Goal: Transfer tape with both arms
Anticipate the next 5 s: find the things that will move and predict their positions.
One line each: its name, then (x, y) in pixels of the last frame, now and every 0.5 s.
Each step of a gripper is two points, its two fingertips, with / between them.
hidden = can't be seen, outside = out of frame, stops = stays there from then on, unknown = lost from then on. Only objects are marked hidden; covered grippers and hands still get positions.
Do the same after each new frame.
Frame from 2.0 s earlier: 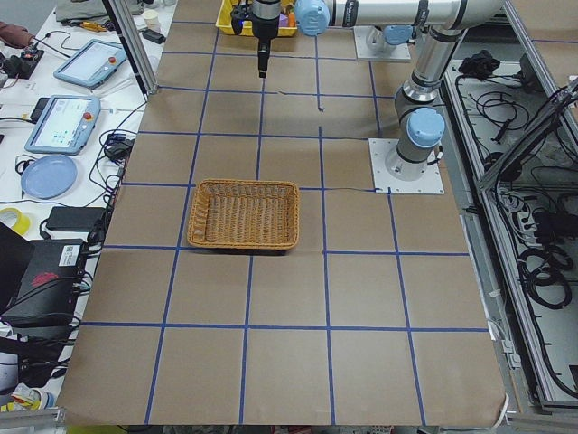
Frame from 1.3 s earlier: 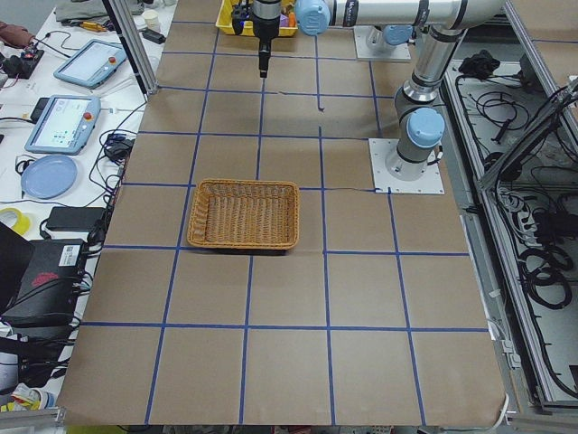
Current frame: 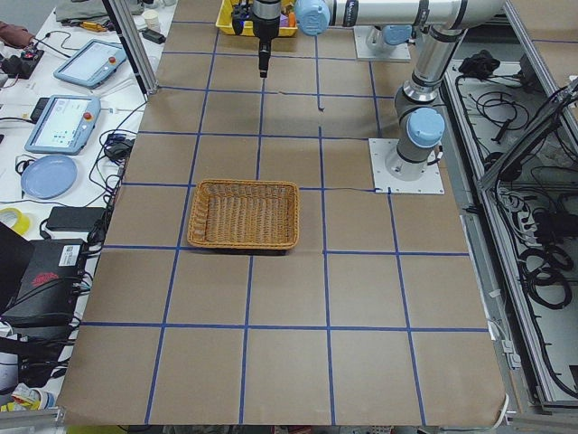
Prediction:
yellow tape roll: hidden hidden hidden hidden hidden hidden hidden hidden hidden (254, 78) (269, 84)
robot's right gripper: outside outside outside (267, 1)/outside (270, 11)/(265, 3) (268, 10)/(267, 8) outside outside (248, 39)/(249, 36) (256, 72)/(257, 69) (273, 76)/(273, 72)

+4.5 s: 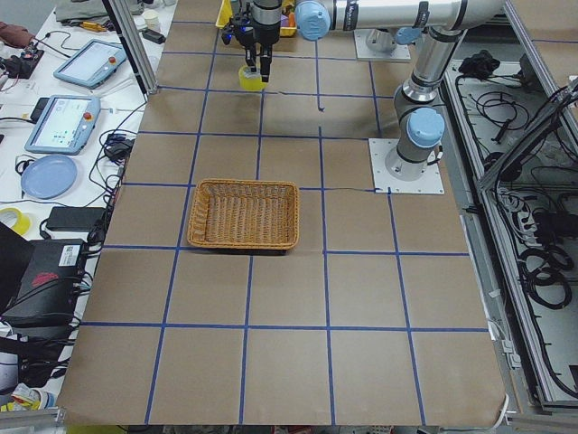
yellow tape roll: (253, 78) (267, 83) (278, 87) (280, 88) (280, 88) (280, 88) (280, 88) (280, 88) (280, 88) (280, 88) (274, 94)
robot's left gripper: (266, 82)/(267, 64) (266, 82)/(267, 64) (266, 82)/(267, 64) (266, 82)/(267, 64) (266, 80)/(267, 62) (278, 68)/(276, 50) (290, 73)/(288, 57) (286, 85)/(285, 69) (280, 96)/(279, 81) (279, 104)/(278, 89) (278, 101)/(277, 95)
robot's right gripper: (256, 71)/(256, 68) (271, 76)/(271, 73) (282, 81)/(282, 78) (276, 77)/(277, 68) (265, 33)/(267, 21) outside outside stops

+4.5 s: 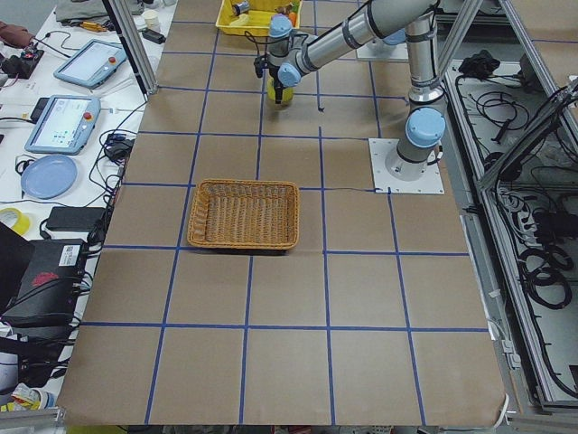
yellow tape roll: (280, 88) (274, 94) (269, 100) (263, 106) (261, 147) (260, 185) (258, 206) (257, 215) stops
robot's left gripper: (279, 103)/(278, 88) (278, 101)/(277, 94) (274, 104)/(274, 100) (264, 119)/(264, 116) (256, 158)/(256, 153) (261, 206)/(262, 201) (259, 227)/(260, 222) (249, 232)/(250, 217) (240, 195)/(240, 173) (248, 141)/(249, 121) (257, 99)/(260, 81)

